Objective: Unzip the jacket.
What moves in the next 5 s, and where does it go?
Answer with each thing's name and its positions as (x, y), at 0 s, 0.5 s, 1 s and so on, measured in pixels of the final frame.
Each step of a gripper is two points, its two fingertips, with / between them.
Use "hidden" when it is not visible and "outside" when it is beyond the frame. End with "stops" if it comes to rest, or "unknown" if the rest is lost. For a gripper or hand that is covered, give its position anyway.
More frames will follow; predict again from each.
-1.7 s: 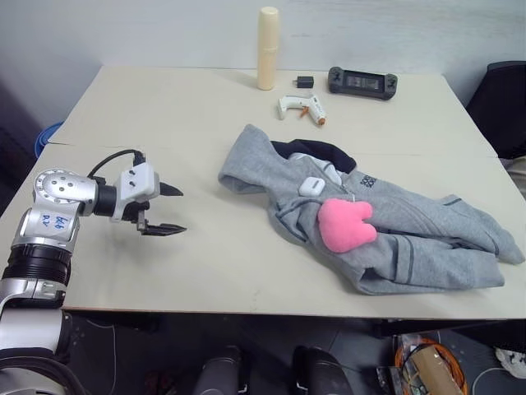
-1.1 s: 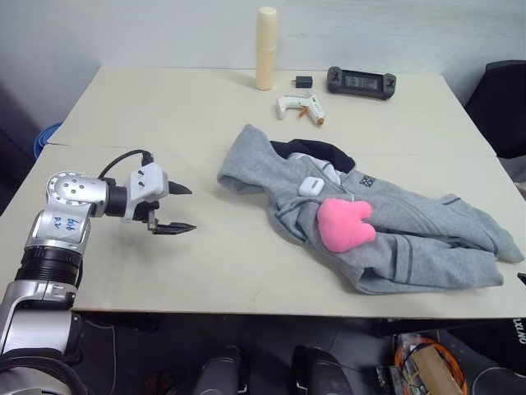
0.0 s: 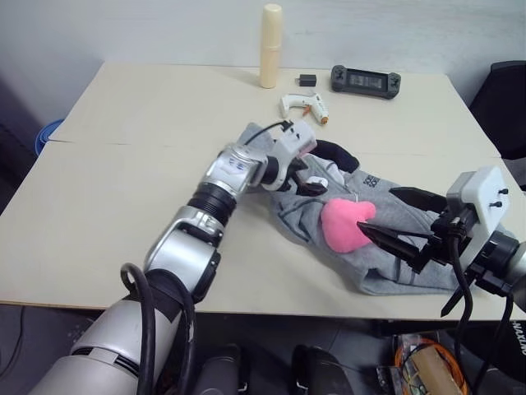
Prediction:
white earbuds case: (316, 185) (310, 187) (304, 188) (311, 189) (319, 189) (319, 189) (320, 191) (320, 191) (314, 186) stops
left gripper: (316, 168)/(327, 191) (298, 148)/(306, 162) (279, 129)/(285, 134) (281, 139)/(285, 144) (321, 162)/(327, 169) (328, 183)/(338, 195) (327, 181)/(337, 193) (327, 186)/(334, 196) (328, 179)/(333, 185) (326, 176)/(331, 181) (320, 178)/(328, 188)
right gripper: (389, 190)/(357, 224) (379, 190)/(347, 223) (369, 191)/(338, 223) (355, 189)/(328, 221) (354, 191)/(328, 222) (367, 197)/(335, 226) (366, 196)/(334, 226) stops

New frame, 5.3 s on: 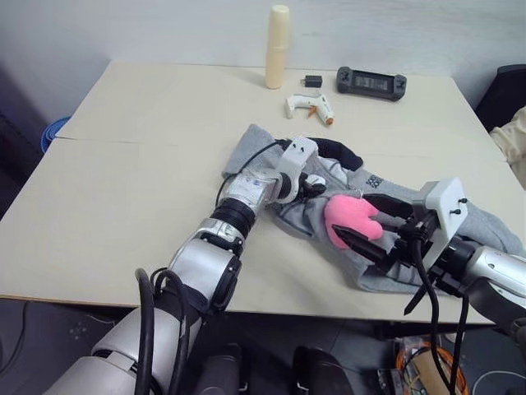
white earbuds case: (313, 183) (200, 150) (84, 230) (83, 232) hidden (87, 232) stops
pink plush zipper charm: (352, 222) (341, 219) (343, 222) (346, 221) (335, 219) (348, 221) (349, 223) (347, 236) (341, 259) (339, 265) (332, 260)
gray hooded jacket: (375, 219) (362, 217) (367, 218) (368, 218) (358, 216) (371, 218) (370, 219) (367, 225) (363, 239) stops
left gripper: (316, 177)/(326, 189) (208, 145)/(215, 155) (97, 224)/(104, 231) (67, 144)/(106, 155) (251, 211)/(250, 255) (285, 204)/(281, 241) (308, 213)/(307, 233) (300, 233)/(300, 240) (281, 259)/(280, 268) (264, 235)/(256, 267) (270, 216)/(261, 255)
right gripper: (362, 196)/(331, 225) (328, 181)/(305, 217) (279, 195)/(269, 235) (348, 189)/(330, 224) (353, 207)/(330, 236) (423, 230)/(405, 267) (448, 251)/(441, 276) (451, 274)/(448, 282) (459, 294)/(455, 301) (416, 252)/(400, 290) (349, 244)/(337, 279)

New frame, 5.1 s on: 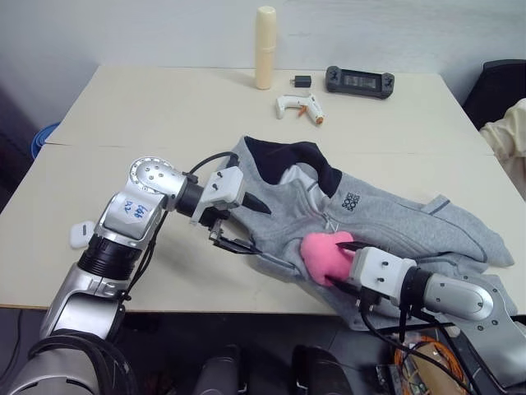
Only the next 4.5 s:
pink plush zipper charm: (330, 258) (344, 251) (362, 242) (380, 234) (447, 209) (500, 203) hidden hidden hidden (432, 194)
gray hooded jacket: (361, 242) (364, 243) (368, 243) (369, 244) (369, 244) (369, 244) (372, 246) (372, 245) (374, 245) (378, 246)
left gripper: (272, 213)/(263, 253) (297, 215)/(287, 246) (325, 218)/(315, 238) (337, 222)/(333, 230) (327, 221)/(325, 226) (320, 221)/(318, 226) (314, 221)/(312, 225) (309, 220)/(308, 225) (283, 199)/(281, 220) (258, 178)/(256, 216)
right gripper: (335, 244)/(325, 277) (352, 244)/(341, 266) (374, 241)/(362, 255) (393, 236)/(382, 245) (456, 212)/(447, 218) (506, 204)/(499, 210) outside outside outside (451, 186)/(427, 200)

